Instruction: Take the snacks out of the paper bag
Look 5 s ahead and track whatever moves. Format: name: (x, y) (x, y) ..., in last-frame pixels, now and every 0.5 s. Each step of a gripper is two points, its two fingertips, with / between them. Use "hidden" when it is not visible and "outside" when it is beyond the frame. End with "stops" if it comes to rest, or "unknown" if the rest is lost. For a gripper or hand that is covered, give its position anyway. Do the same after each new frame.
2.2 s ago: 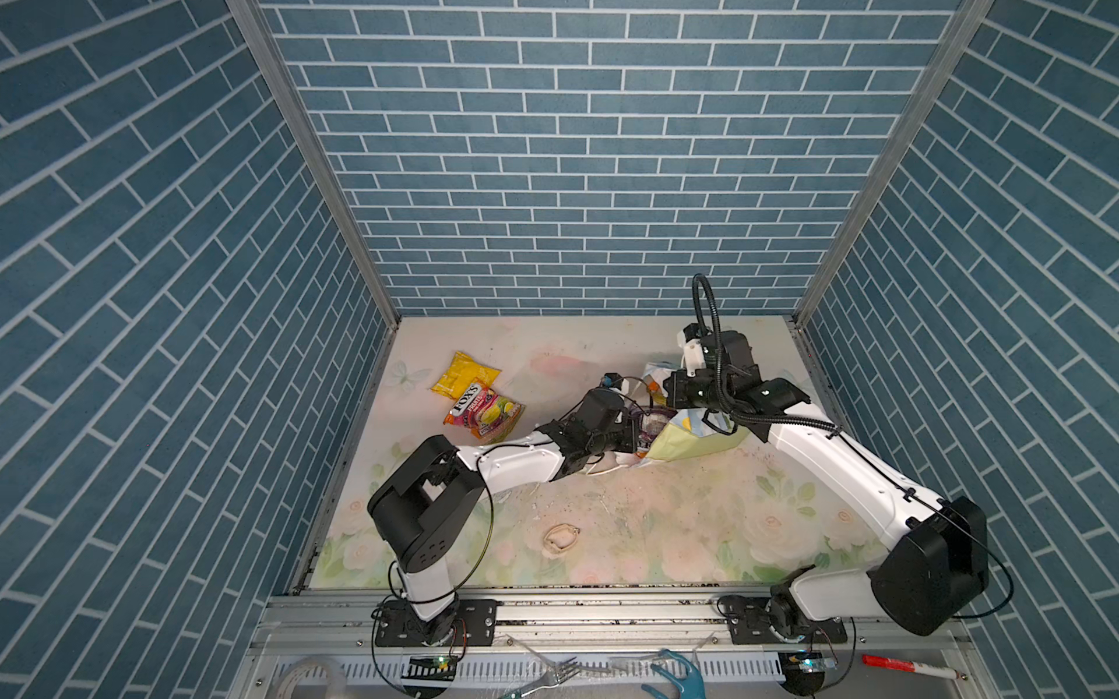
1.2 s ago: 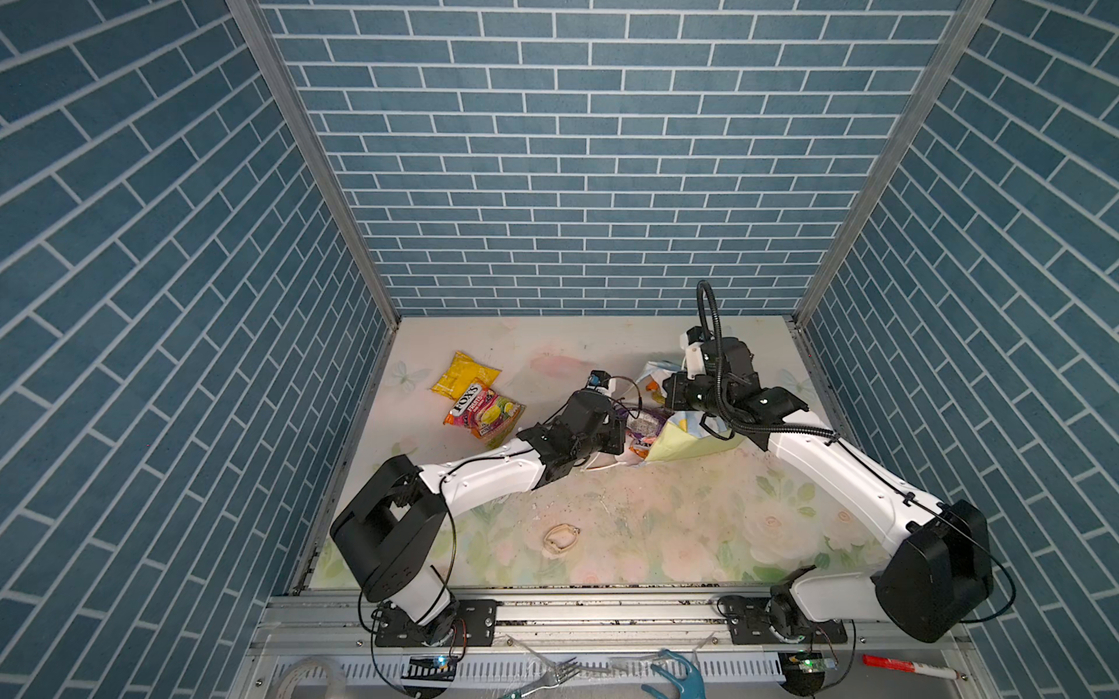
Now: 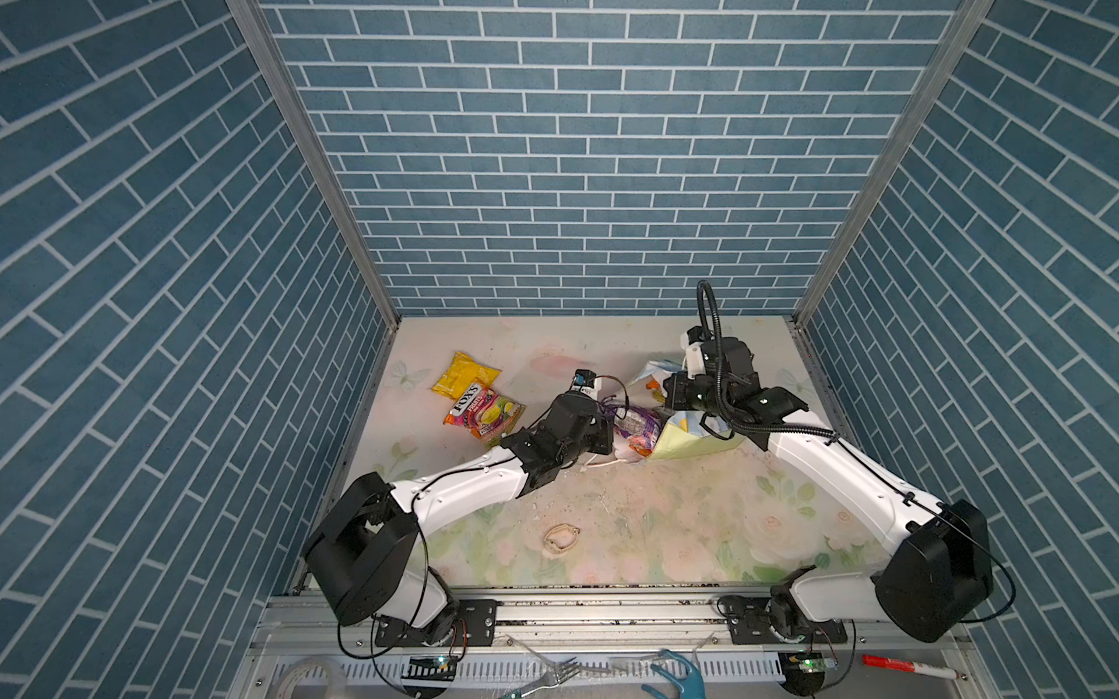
purple snack packet: (633, 430) (621, 426) (607, 421) (582, 414) (521, 414) (478, 425) (459, 429) (464, 417) stops
yellow snack packet: (465, 377) (465, 377) (465, 377) (465, 377) (466, 377) (467, 376) (470, 372) (484, 354) (495, 344) stops
pink Fox's fruit candy packet: (484, 412) (484, 412) (484, 412) (484, 412) (485, 412) (487, 413) (491, 410) (504, 393) stops
robot's left gripper: (610, 419)/(610, 419) (602, 413)/(603, 413) (589, 410)/(590, 410) (564, 403)/(565, 403) (503, 406)/(504, 405) (448, 427)/(449, 426) (438, 441)/(439, 441) (447, 422)/(459, 416) (436, 414)/(478, 395) (457, 411)/(496, 394) (510, 416)/(548, 409)

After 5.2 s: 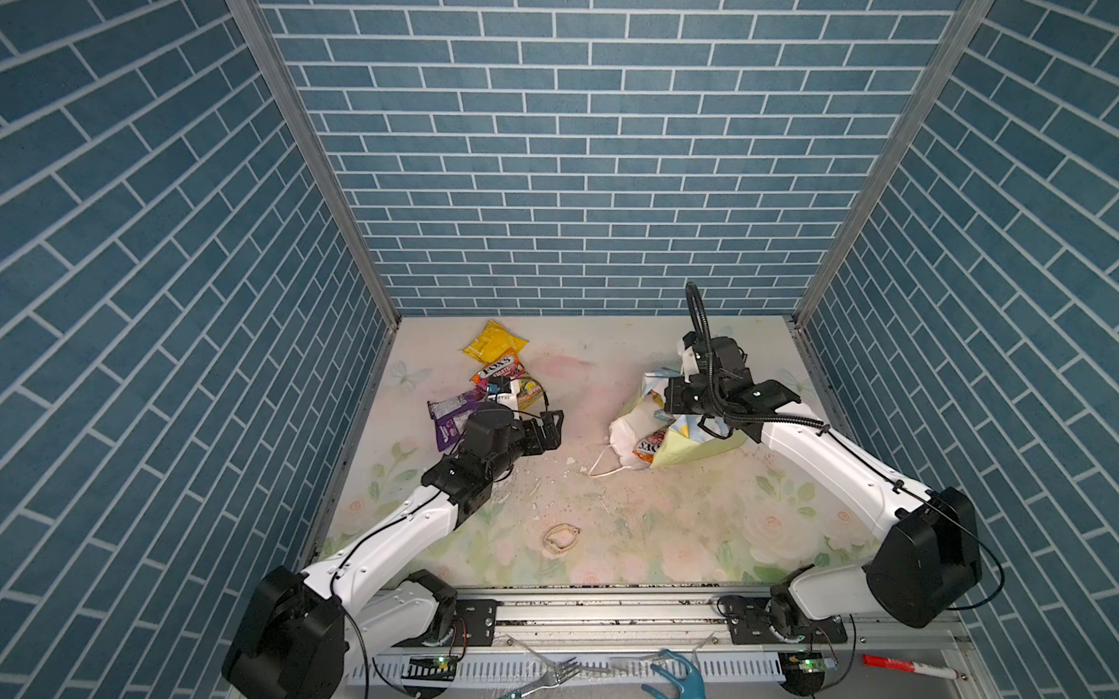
robot's left gripper: (524, 419)/(562, 415) (571, 434)/(604, 437) (616, 437)/(644, 443) (627, 441)/(654, 446) (630, 445)/(659, 450) (634, 451)/(659, 454) (642, 451)/(655, 452) (647, 452)/(648, 452) (644, 450)/(645, 450) (636, 437)/(637, 437) (626, 434)/(627, 434)

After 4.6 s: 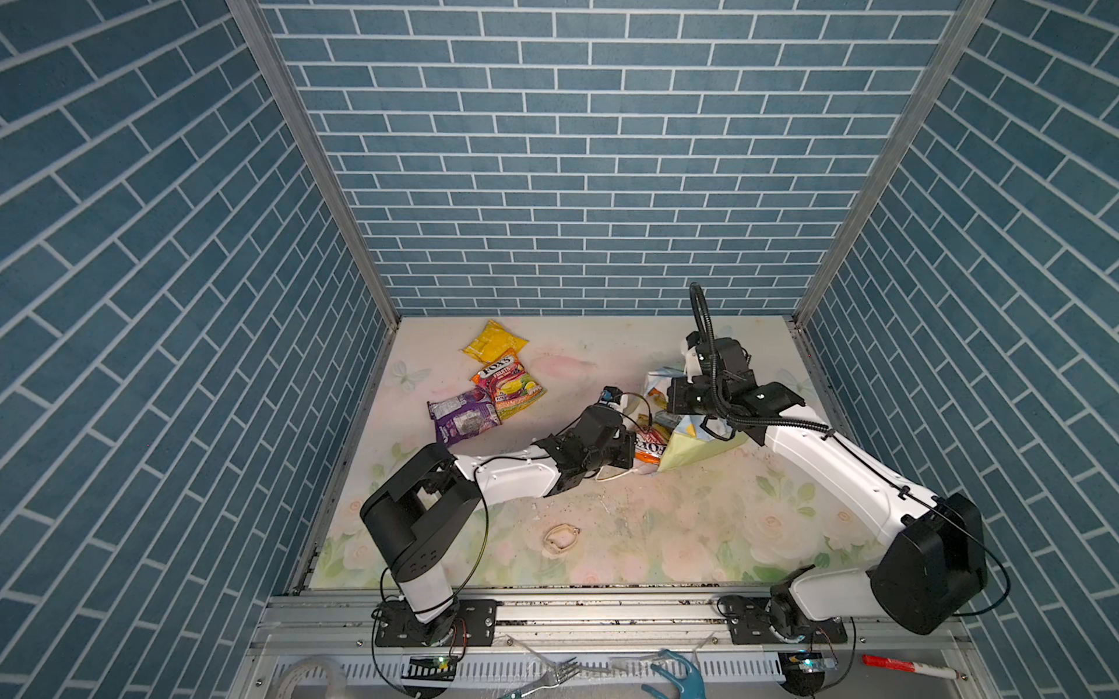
orange Fox's candy packet: (649, 447) (641, 446) (627, 446) (600, 454) (593, 453) (594, 451) (585, 442) (545, 413) (497, 405) (458, 389) (453, 386)
robot's left gripper: (633, 439)/(634, 439) (624, 431)/(625, 432) (617, 419)/(617, 419) (609, 405)/(610, 405) (541, 428)/(582, 428) (554, 445)/(588, 445) (571, 434)/(572, 434) (531, 384)/(532, 384) (483, 381)/(484, 381) (440, 354)/(441, 353) (436, 356)/(436, 355)

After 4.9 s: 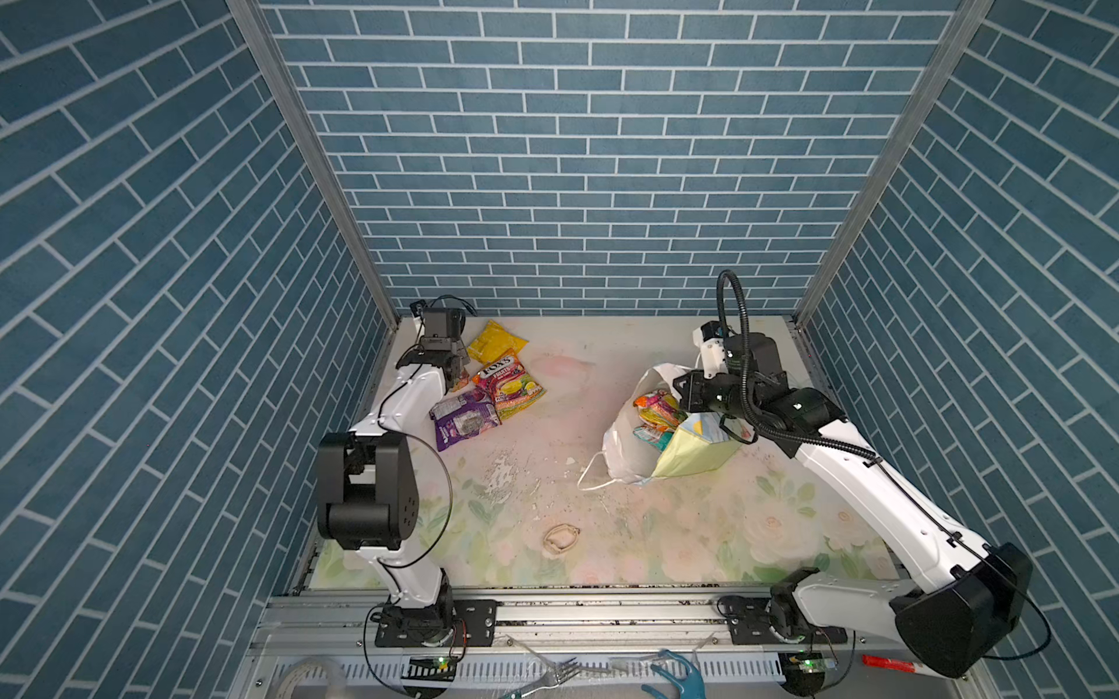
robot's left gripper: (436, 352)/(437, 351) (423, 359)/(450, 350) (420, 360)/(463, 343) (475, 355)/(519, 346) (485, 380)/(527, 370) (526, 388)/(567, 386) (562, 372)/(605, 376) (561, 371)/(603, 373) (556, 368)/(600, 371) (563, 373)/(606, 375) (582, 384)/(622, 387)

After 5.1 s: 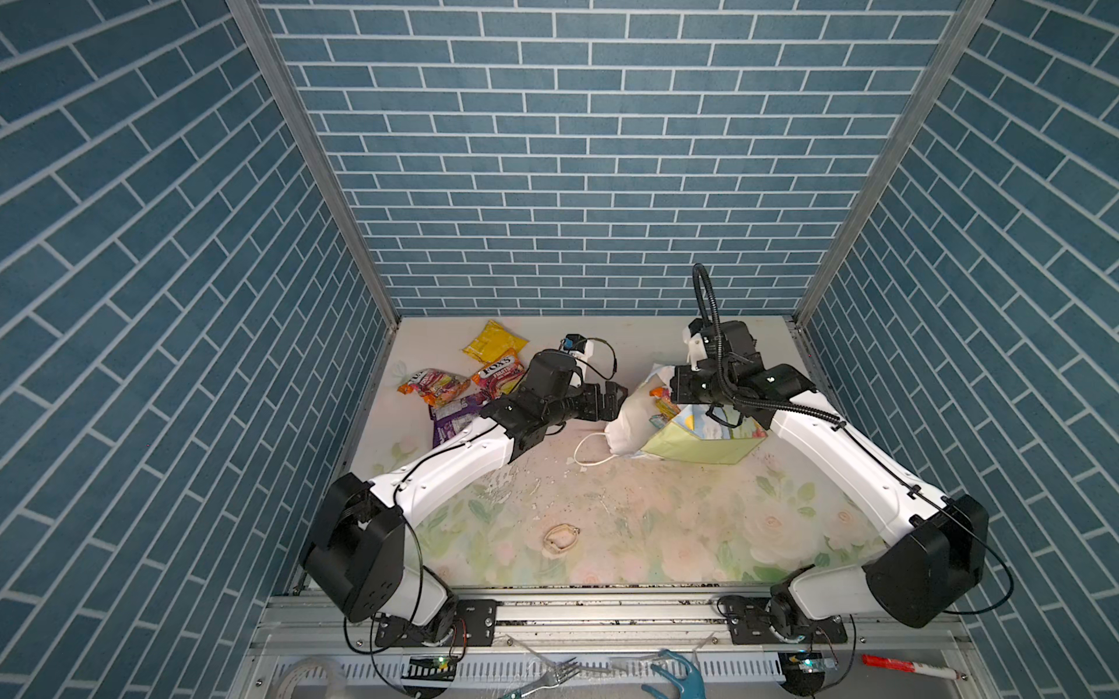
robot's left gripper: (589, 389)/(627, 393) (614, 410)/(647, 414) (620, 420)/(649, 422) (636, 422)/(662, 425) (637, 425)/(667, 426) (641, 425)/(670, 423) (643, 421)/(666, 419) (648, 426)/(669, 426) (641, 427)/(660, 433) (638, 426)/(658, 437) (650, 424)/(679, 439)

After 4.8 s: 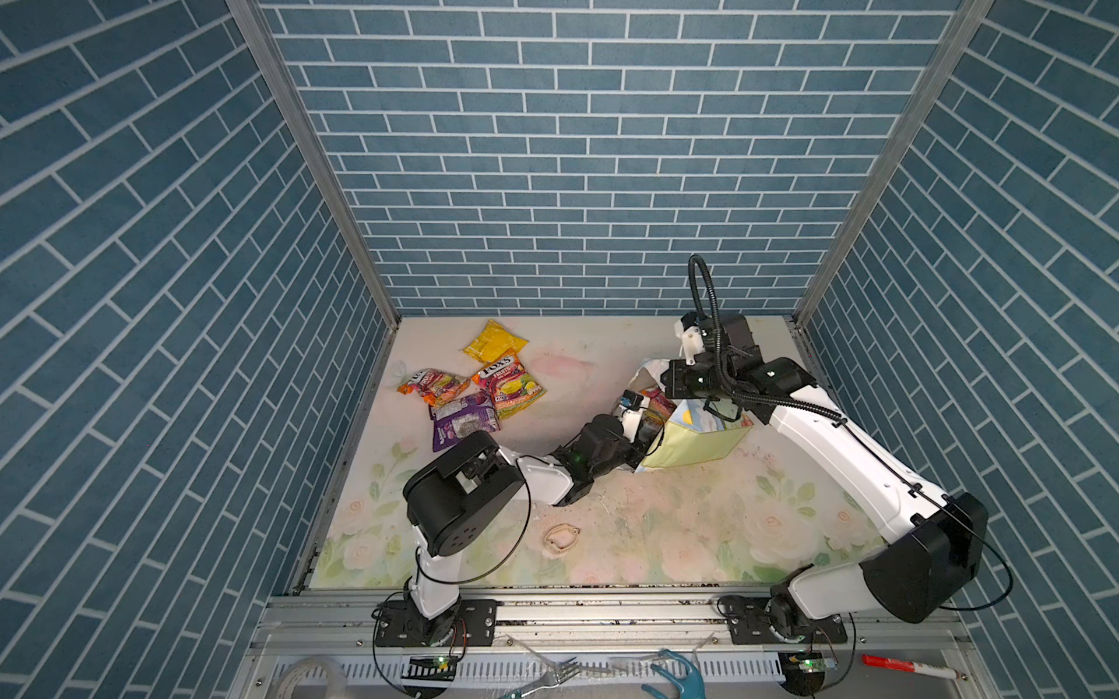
robot's left gripper: (645, 425)/(670, 439) (654, 421)/(686, 435) (658, 422)/(689, 432) (668, 427)/(680, 431) (664, 420)/(664, 420) (645, 394)/(646, 394) (633, 397)/(650, 399) (634, 415)/(656, 422) (651, 409)/(667, 413) (664, 402)/(664, 403) (652, 395)/(653, 396)

